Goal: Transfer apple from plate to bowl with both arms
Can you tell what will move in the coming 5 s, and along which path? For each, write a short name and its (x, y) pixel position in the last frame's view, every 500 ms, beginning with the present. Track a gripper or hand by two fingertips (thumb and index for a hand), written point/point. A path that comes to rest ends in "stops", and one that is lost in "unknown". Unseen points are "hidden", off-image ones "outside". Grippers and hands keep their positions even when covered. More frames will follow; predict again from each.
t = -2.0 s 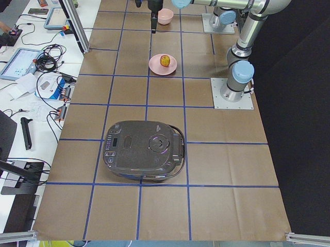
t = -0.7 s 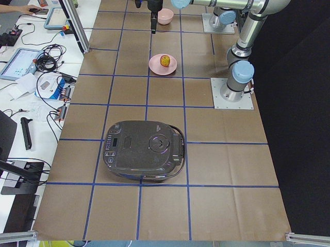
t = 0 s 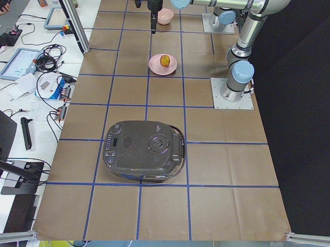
yellow-red apple: (165, 61) (165, 61) (165, 61) (165, 61) (165, 61) (165, 61) (165, 61) (165, 61) (164, 58) (161, 55) (159, 51)
pink bowl: (164, 16) (164, 16) (164, 16) hidden hidden hidden hidden (159, 17) (159, 21) (160, 26) (160, 32)
left gripper: (154, 33)/(154, 28) (154, 33)/(154, 28) (157, 38)/(157, 32) (160, 47)/(160, 40) (162, 56)/(162, 49) (163, 60)/(162, 53) (162, 62)/(162, 55) (162, 64)/(162, 57) (160, 62)/(160, 56) (158, 59)/(158, 52) (156, 55)/(156, 49)
human hand: (7, 11)/(10, 8) outside (6, 13)/(9, 10) (14, 13)/(16, 9) (24, 12)/(27, 9) (22, 17)/(25, 14) (16, 24)/(20, 21) (11, 31)/(15, 28) (9, 33)/(13, 31) stops

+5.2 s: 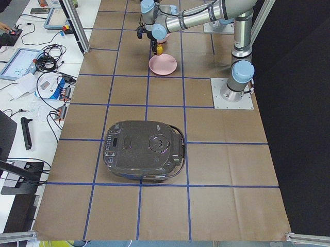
yellow-red apple: (158, 49) (159, 38) (159, 27) (162, 30) (164, 33) (162, 35) stops
left gripper: (155, 54)/(155, 47) (156, 42)/(156, 36) (158, 31)/(158, 26) (160, 34)/(160, 29) (161, 35)/(161, 29) (157, 32)/(157, 26) stops

